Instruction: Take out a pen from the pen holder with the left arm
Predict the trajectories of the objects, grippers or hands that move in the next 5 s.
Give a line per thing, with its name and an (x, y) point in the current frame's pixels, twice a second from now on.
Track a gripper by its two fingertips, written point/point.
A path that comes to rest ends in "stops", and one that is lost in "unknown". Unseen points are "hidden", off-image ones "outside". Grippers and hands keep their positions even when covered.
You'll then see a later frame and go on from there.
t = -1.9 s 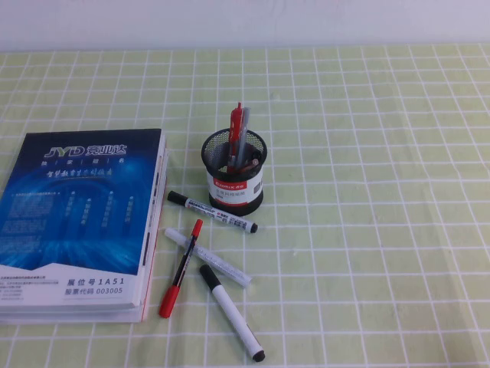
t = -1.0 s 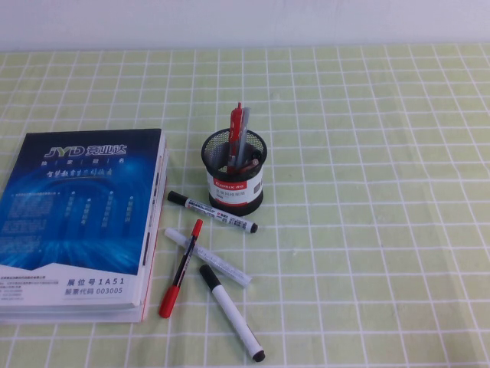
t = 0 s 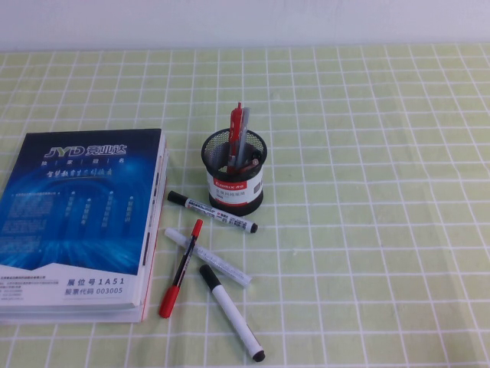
robot's left gripper: outside outside outside outside outside outside outside outside outside (125, 171)/(125, 171) (216, 152)/(216, 152)

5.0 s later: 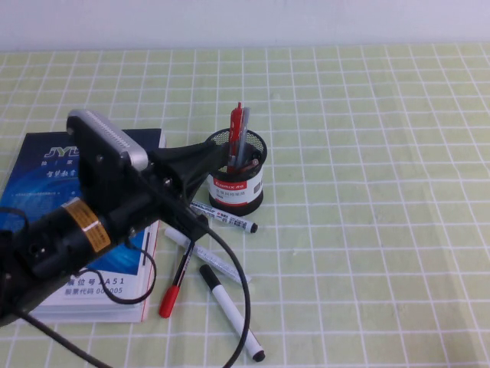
dark red pencil: (239, 175) hidden hidden hidden hidden hidden (240, 175) hidden (241, 172) (242, 167) (243, 165)
robot's left gripper: (216, 152)/(216, 152) (246, 173)/(256, 182) (236, 158)/(254, 174) (243, 145)/(260, 160) (248, 163)/(251, 165) (249, 153)/(249, 153) (239, 143)/(253, 153) (247, 146)/(269, 165) (246, 159)/(259, 171) (249, 153)/(254, 157) (251, 155)/(251, 155)

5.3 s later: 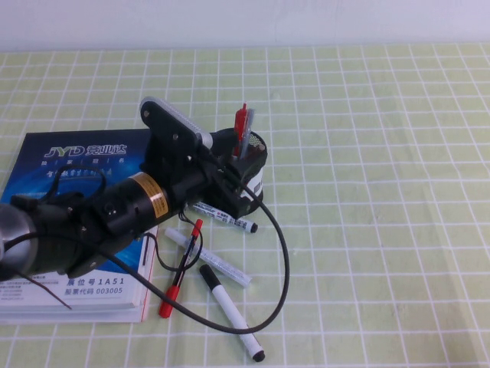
white marker with black cap: hidden hidden hidden (246, 167) (245, 158) (247, 149) (273, 143) (332, 141) (309, 194) (301, 213) (289, 244)
dark red pencil: (243, 166) hidden (243, 165) hidden hidden (252, 172) (253, 171) hidden hidden (253, 171) hidden
robot's left gripper: (238, 141)/(260, 158) (242, 119)/(265, 135) (246, 141)/(263, 153) (250, 139)/(256, 144) (241, 114)/(247, 118) (241, 118)/(248, 123) (242, 79)/(249, 85) (325, 108)/(332, 117) (303, 165)/(310, 171) (301, 182)/(307, 187) (302, 182)/(310, 188)

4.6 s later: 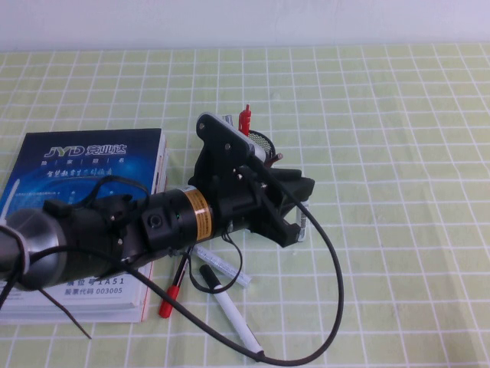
white marker with black cap: (302, 215) (286, 251) (291, 285) (359, 304) (387, 310) (391, 311) stops
white marker with black cap: (232, 313) (232, 313) (221, 318) (205, 325) stops
robot's left gripper: (302, 183)/(308, 188) (300, 180)/(311, 188) (289, 143)/(308, 155) (282, 123)/(282, 124) (281, 125)/(281, 125) (220, 110)/(220, 110) (48, 98)/(48, 98) outside outside outside outside

